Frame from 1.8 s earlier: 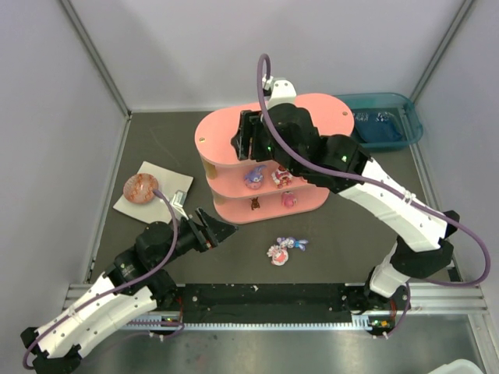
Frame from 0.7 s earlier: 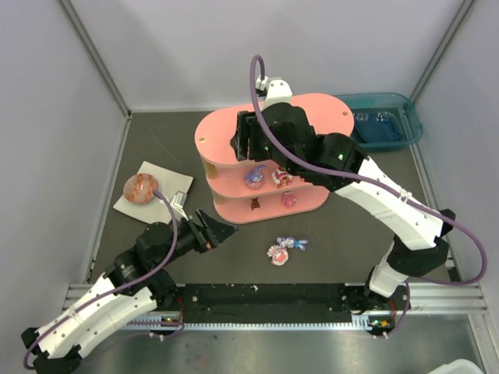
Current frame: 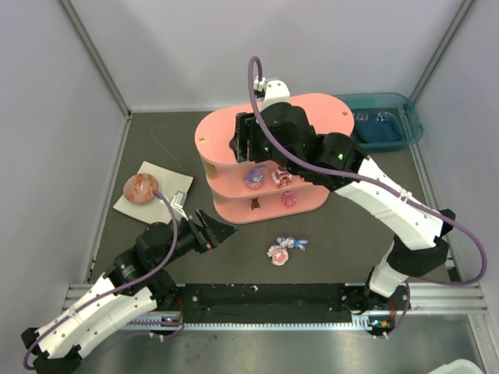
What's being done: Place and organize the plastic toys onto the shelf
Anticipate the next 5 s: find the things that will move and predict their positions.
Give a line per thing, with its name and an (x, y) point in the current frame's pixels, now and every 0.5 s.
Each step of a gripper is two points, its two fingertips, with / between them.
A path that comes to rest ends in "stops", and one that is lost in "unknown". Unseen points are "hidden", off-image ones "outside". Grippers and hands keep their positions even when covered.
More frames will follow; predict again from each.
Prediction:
robot's left gripper: (225, 232)/(238, 227) (225, 232)/(238, 227) (225, 232)/(238, 227) (224, 231)/(236, 226) (220, 232)/(234, 227) (228, 237)/(246, 238) (250, 244)/(266, 250) (262, 244)/(274, 249) (269, 244)/(277, 247) (277, 246)/(277, 246) (264, 244)/(264, 244)
robot's right gripper: (234, 143)/(254, 138) (233, 144)/(253, 139) (228, 146)/(256, 139) (232, 147)/(264, 137) (266, 161)/(294, 146) (283, 217)/(310, 204) (308, 210)/(334, 203) (314, 212)/(340, 206) (315, 212)/(341, 206) (317, 211)/(342, 206) (308, 213)/(333, 210)

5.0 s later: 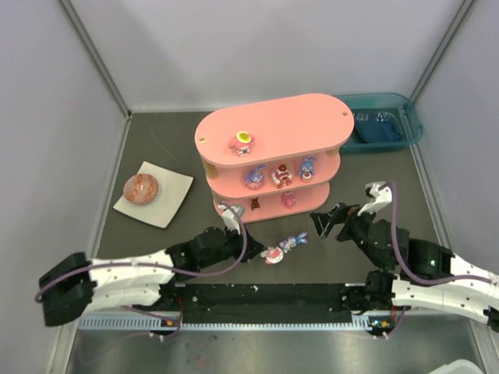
pink and white frilly toy: (272, 255) (257, 243) (259, 235) (260, 234) (260, 234) (260, 235) (265, 238) (269, 240) (266, 247) (268, 248) (268, 258)
robot's left gripper: (266, 245)/(266, 245) (248, 235)/(248, 235) (248, 228)/(248, 228) (250, 227)/(250, 227) (251, 226)/(251, 226) (250, 226)/(250, 226) (233, 221)/(249, 222) (231, 230)/(245, 229) (246, 233)/(255, 233) (256, 237)/(262, 238) (257, 237)/(262, 238)
robot's right gripper: (311, 212)/(336, 209) (273, 227)/(297, 224) (268, 228)/(283, 231) (263, 227)/(278, 231) (262, 231)/(274, 234) (262, 232)/(267, 234) (268, 236)/(274, 233) (271, 243)/(276, 234) (271, 253)/(273, 243) (271, 254)/(272, 244) (274, 245)/(274, 245)

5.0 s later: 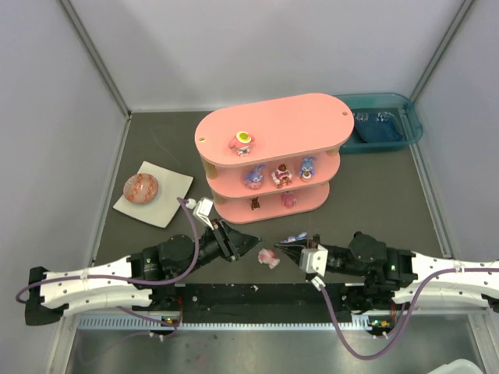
pink and white frilly toy: (268, 258) (234, 233) stops
purple long-eared bunny toy: (293, 242) (293, 242) (293, 242) (293, 242) (293, 242) (293, 242) (293, 242) (292, 241) (300, 235) (336, 199) (342, 119)
robot's left gripper: (257, 237)/(262, 238) (246, 235)/(251, 235) (234, 238)/(243, 237) (233, 238)/(243, 237) (231, 238)/(242, 237) (230, 237)/(240, 236) stops
robot's right gripper: (274, 245)/(274, 245) (279, 235)/(279, 234) (277, 232)/(291, 222) (289, 229)/(306, 236) (288, 235)/(301, 248) (289, 236)/(302, 250) (289, 234)/(301, 249) (285, 238)/(290, 246) (290, 237)/(296, 245) (331, 207)/(335, 213) (335, 117)/(348, 117)

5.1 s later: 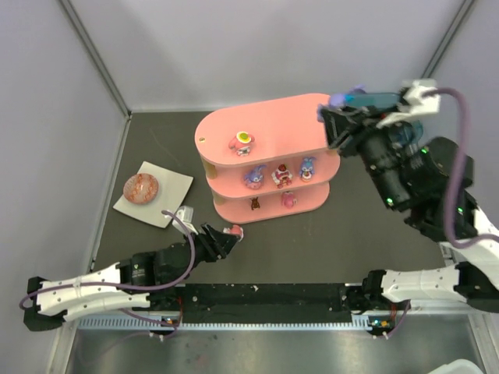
purple long-eared bunny toy: (338, 104) (282, 117) (285, 118) (288, 119) (290, 120) (287, 123) (283, 125) (284, 127) (285, 127) (283, 129) (282, 130)
robot's right gripper: (324, 108)/(339, 107) (273, 114)/(287, 108) (280, 119)/(294, 115) (279, 123)/(292, 120) (276, 129)/(290, 126) (273, 134)/(286, 131) (270, 135)/(283, 131) (271, 136)/(284, 132) (273, 136)/(286, 132) (272, 139)/(288, 133) (272, 141)/(290, 135)

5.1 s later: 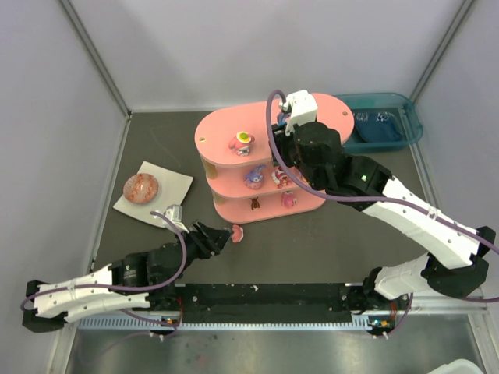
robot's left gripper: (219, 233)/(231, 230) (219, 233)/(231, 230) (217, 232)/(232, 229) (214, 233)/(230, 229) (216, 236)/(235, 232) (215, 235)/(237, 231) (219, 233)/(242, 231) (221, 234)/(242, 232) (224, 236)/(242, 235) (226, 238)/(241, 237) (227, 240)/(240, 239)
robot's right gripper: (272, 141)/(291, 134) (270, 141)/(291, 134) (271, 142)/(294, 137) (281, 156)/(311, 146) (286, 195)/(312, 184) (292, 199)/(317, 189) (299, 200)/(324, 191) stops

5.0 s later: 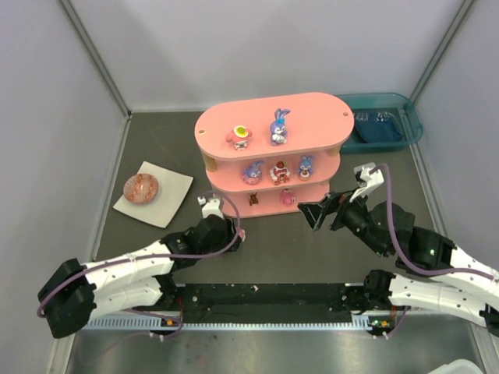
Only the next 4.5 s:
pink and white frilly toy: (236, 235) (241, 232) (242, 224) (245, 220) (248, 217) (249, 217) (249, 218) (253, 215) (294, 188) (378, 140)
robot's left gripper: (227, 240)/(240, 239) (235, 240)/(244, 241) (237, 229)/(241, 232) (244, 222)/(243, 226) (246, 220)/(244, 224) (247, 221)/(245, 224) (247, 222)/(246, 225) (247, 221)/(245, 226) (240, 219)/(239, 225) (247, 222)/(249, 225)
robot's right gripper: (299, 204)/(324, 195) (297, 217)/(318, 200) (273, 245)/(285, 211) (249, 242)/(266, 206) (240, 233)/(261, 198) (234, 231)/(255, 196) (235, 229)/(250, 203) (236, 226)/(250, 203) (277, 191)/(295, 175) (362, 137)/(385, 134)

